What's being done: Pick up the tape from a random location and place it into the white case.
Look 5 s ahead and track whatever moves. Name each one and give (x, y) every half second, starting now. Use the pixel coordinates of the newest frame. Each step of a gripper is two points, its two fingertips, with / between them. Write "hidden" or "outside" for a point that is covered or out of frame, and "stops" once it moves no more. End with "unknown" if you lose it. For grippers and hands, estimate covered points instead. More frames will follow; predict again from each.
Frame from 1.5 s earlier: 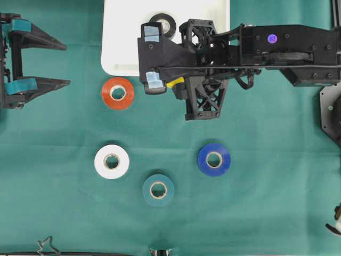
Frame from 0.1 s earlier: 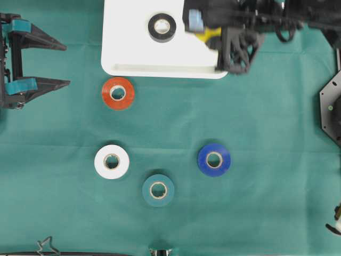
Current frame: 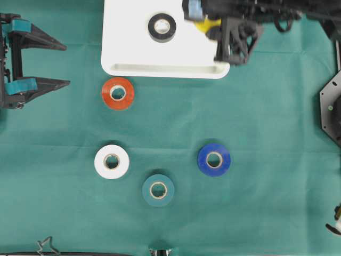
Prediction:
yellow tape roll: (211, 18) (211, 11) (212, 4) (212, 0) (209, 4) (203, 18) (199, 31) stops
robot's right gripper: (204, 34)/(208, 19) (206, 11)/outside (206, 11)/outside (206, 11)/outside (204, 11)/outside (195, 34)/(199, 21) (192, 45)/(196, 34) (194, 45)/(199, 32) (190, 53)/(201, 22) (195, 34)/(208, 0) (206, 21)/outside

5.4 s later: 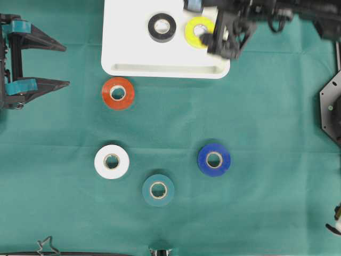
robot's left gripper: (65, 47)/(68, 88) (65, 47)/(68, 88) (65, 47)/(68, 88) (65, 47)/(68, 88) (64, 50)/(67, 90) (64, 51)/(67, 90) (64, 55)/(66, 94) (66, 96)/(56, 137) (69, 108)/(55, 149) (103, 118)/(91, 158) (116, 123)/(106, 163)
robot's right gripper: (196, 40)/(209, 2) (186, 101)/(191, 61) (189, 100)/(194, 59) (227, 97)/(230, 53) (253, 96)/(256, 56) (256, 104)/(257, 66) stops

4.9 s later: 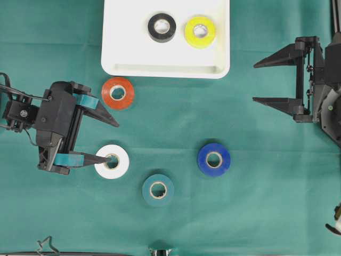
robot's left gripper: (117, 123)/(106, 163) (117, 124)/(106, 163) (111, 124)/(101, 162) (112, 124)/(102, 162) (112, 124)/(102, 162) (113, 124)/(103, 162) (120, 129)/(111, 165) (121, 132)/(112, 165) (118, 138)/(111, 159) (117, 146)/(115, 153) (117, 145)/(114, 153)

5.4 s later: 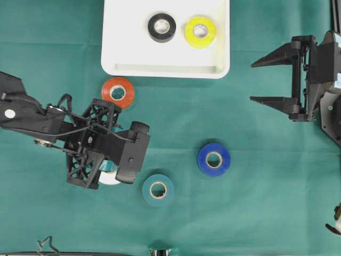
white tape roll: (109, 166) (105, 167) (101, 167) (101, 168) (100, 168) (102, 162) (113, 127) (122, 90) (125, 33) (127, 12) (127, 10)
robot's left gripper: (117, 148)/(114, 157) (111, 145)/(107, 155) (108, 144)/(104, 154) (107, 145)/(103, 155) (107, 145)/(103, 156) (107, 145)/(103, 156) (112, 126)/(109, 136) (124, 66)/(124, 77) (125, 14)/(127, 24) outside/(127, 3) outside/(127, 3)

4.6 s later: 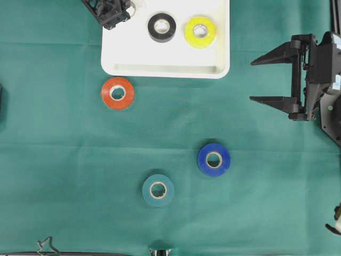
white tape roll: (127, 10) (127, 10) (127, 10) (129, 17) (132, 26) (133, 32) (133, 37) (133, 40) stops
robot's left gripper: outside/(127, 3) outside/(127, 3) outside/(127, 3) outside/(127, 4) (129, 6)/(132, 14) (129, 25)/(132, 32) (128, 26)/(131, 33) (127, 12)/(138, 43) (129, 13)/(137, 45) (124, 6)/(133, 41) outside/(128, 33)

